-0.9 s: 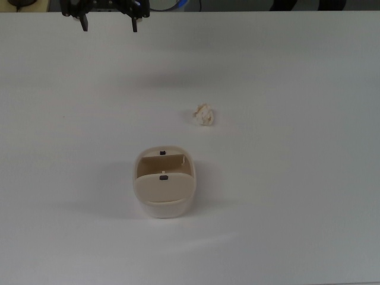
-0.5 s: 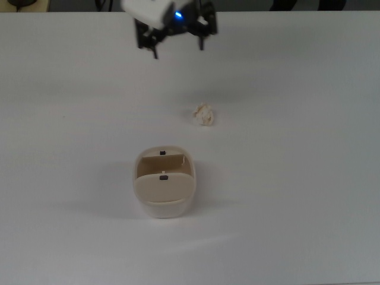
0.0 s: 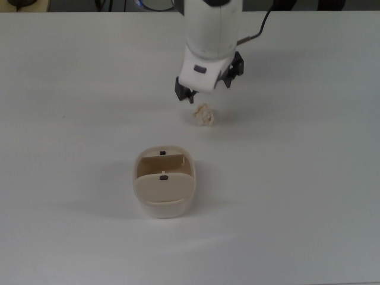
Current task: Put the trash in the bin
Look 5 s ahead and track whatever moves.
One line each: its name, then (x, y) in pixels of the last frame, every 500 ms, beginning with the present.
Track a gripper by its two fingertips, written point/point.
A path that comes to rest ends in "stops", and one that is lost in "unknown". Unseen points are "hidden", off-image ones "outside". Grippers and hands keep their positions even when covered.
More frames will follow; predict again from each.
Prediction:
crumpled white paper ball: (204, 115) (204, 115) (204, 115) (194, 121) (178, 149) hidden hidden (161, 177) stops
gripper: (193, 100)/(227, 85) (195, 119)/(223, 104) (192, 119)/(209, 110) (186, 124)/(197, 120) (168, 155)/(182, 153) (149, 159)/(182, 158) (137, 97)/(178, 98) (120, 38)/(164, 41) (110, 25)/(156, 29) (111, 26)/(156, 30) (107, 26)/(152, 30)

